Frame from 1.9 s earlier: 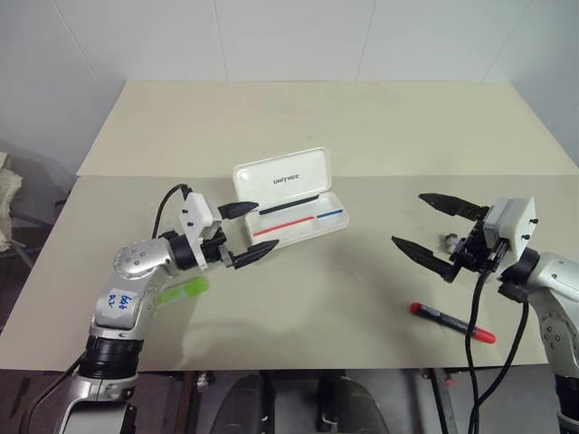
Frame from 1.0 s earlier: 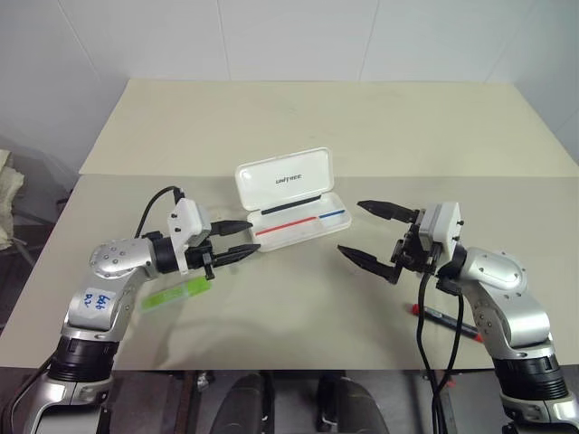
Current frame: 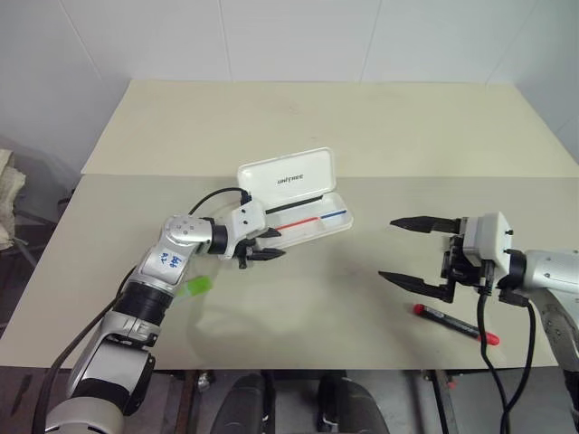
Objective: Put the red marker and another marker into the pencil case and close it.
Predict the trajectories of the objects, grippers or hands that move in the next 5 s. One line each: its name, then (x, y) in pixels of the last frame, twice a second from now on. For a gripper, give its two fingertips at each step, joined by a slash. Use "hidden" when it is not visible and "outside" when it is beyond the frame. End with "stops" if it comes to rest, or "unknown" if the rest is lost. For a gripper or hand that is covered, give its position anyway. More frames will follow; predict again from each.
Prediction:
white pencil case: (294, 198) (303, 208) (312, 218) (327, 232) (330, 235) (327, 236) (330, 238) (336, 239) (341, 241) (337, 237) (334, 234)
left gripper: (281, 234)/(286, 252) (286, 246)/(289, 260) (290, 258)/(293, 268) (300, 273)/(302, 281) (312, 272)/(313, 292) (324, 273)/(326, 310) (330, 272)/(332, 313) (336, 270)/(337, 313) (339, 269)/(340, 314) (332, 253)/(336, 304) (319, 242)/(324, 296)
right gripper: (389, 222)/(378, 272) (391, 215)/(379, 265) (394, 209)/(379, 258) (394, 206)/(378, 254) (394, 209)/(378, 258) (394, 209)/(380, 257) (401, 217)/(386, 264) (413, 225)/(395, 271) (427, 234)/(406, 278) (469, 278)/(442, 315) (478, 311)/(456, 346)

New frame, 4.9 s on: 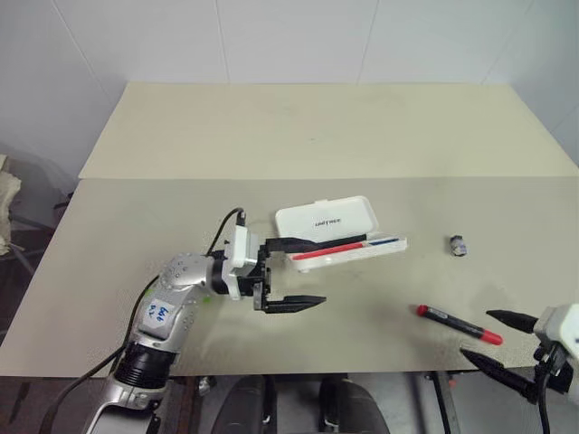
white pencil case: (335, 234) (333, 234) (332, 233) (331, 233) (329, 233) (323, 233) (324, 239) (321, 239) stops
red and black marker: (460, 325) (458, 323) (457, 323) (460, 274) (411, 230) (349, 224) (327, 249) (322, 245) (326, 247) stops
green highlighter marker: (177, 295) (177, 295) (176, 295) (176, 296) (174, 298) (169, 301) (166, 303) (164, 304) (162, 305) (160, 306) (158, 309)
small gray eraser: (458, 245) (455, 244) (452, 242) hidden hidden hidden (441, 231) hidden (436, 230) hidden hidden
left gripper: (322, 244)/(327, 298) (308, 235)/(312, 288) (299, 229)/(303, 283) (297, 228)/(302, 282) (294, 225)/(300, 278) (287, 222)/(296, 273) (280, 222)/(292, 271) (275, 223)/(287, 273) (272, 225)/(284, 273) (269, 226)/(283, 274) (253, 237)/(267, 283)
right gripper: (486, 312)/(460, 349) (449, 305)/(436, 333) (426, 305)/(421, 322) (424, 264)/(421, 277) (375, 224)/(373, 237) (319, 219)/(318, 232) (302, 244)/(301, 257) (296, 240)/(296, 254) (299, 243)/(301, 256) (297, 232)/(300, 265) (313, 222)/(316, 269)

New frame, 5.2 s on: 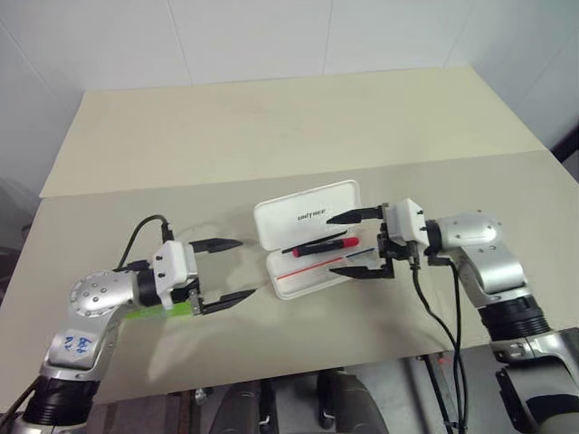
white pencil case: (316, 239) (318, 240) (316, 241) (316, 240) (322, 239) (326, 239) (330, 239) stops
red and black marker: (326, 247) (327, 249) (326, 249) (327, 248) (332, 248) (336, 248) (340, 249) stops
green highlighter marker: (157, 310) (157, 310) (155, 316) (157, 313) (210, 297) (269, 277) (317, 261) (324, 268) (330, 276) (327, 278) (326, 278)
left gripper: (243, 243)/(256, 289) (180, 278)/(181, 327) (165, 285)/(163, 331) (167, 303)/(167, 322) (218, 286)/(220, 305) (275, 266)/(279, 285) (321, 250)/(327, 269) (327, 258)/(333, 276) (330, 263)/(337, 286) (328, 253)/(340, 296) (314, 248)/(318, 296)
right gripper: (326, 222)/(328, 269) (357, 216)/(357, 265) (364, 226)/(366, 274) (368, 224)/(370, 273) (370, 228)/(370, 277) (373, 233)/(370, 281) (378, 237)/(373, 285) (394, 235)/(386, 283) (407, 234)/(396, 281) (413, 231)/(398, 275) (442, 225)/(411, 254)

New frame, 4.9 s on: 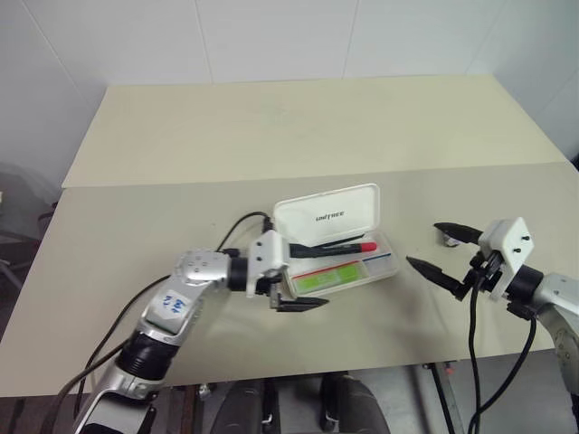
small gray eraser: (451, 236) (449, 235) (444, 233) (439, 232) (419, 230) (394, 240) (375, 250) (377, 252) (379, 257) (375, 260) (375, 260)
left gripper: (325, 254)/(329, 301) (270, 224)/(275, 274) (257, 226)/(264, 277) (255, 228)/(263, 279) (259, 237)/(266, 288) (259, 242)/(267, 293) (258, 244)/(267, 297) (257, 243)/(266, 295) (256, 241)/(265, 293) stops
right gripper: (433, 224)/(406, 258) (476, 229)/(432, 239) (474, 230)/(435, 232) (452, 230)/(432, 230) (423, 226)/(411, 230) (394, 234)/(388, 243) (372, 243)/(370, 256) (373, 245)/(372, 258) (373, 248)/(373, 262) (369, 247)/(371, 265) (365, 235)/(370, 271)

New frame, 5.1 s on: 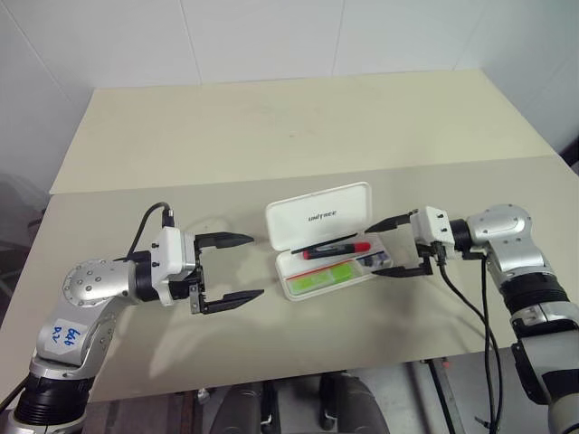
white pencil case: (326, 241) (325, 241) (326, 241) (328, 241) (329, 244) (337, 260) (342, 262) stops
left gripper: (254, 239)/(264, 291) (240, 231)/(250, 280) (236, 225)/(245, 251) (262, 218)/(263, 222) (277, 214)/(278, 219) (299, 234)/(299, 238) (316, 259)/(316, 262) (319, 268)/(319, 270) (325, 266)/(325, 269) (310, 251)/(312, 258) (275, 223)/(284, 243)
right gripper: (365, 231)/(370, 272) (402, 218)/(399, 260) (418, 197)/(407, 239) (422, 193)/(410, 237) (427, 188)/(413, 232) (427, 184)/(412, 229) (430, 188)/(411, 233) (422, 188)/(401, 233) (418, 189)/(394, 233) (410, 191)/(386, 233) (403, 192)/(380, 232)

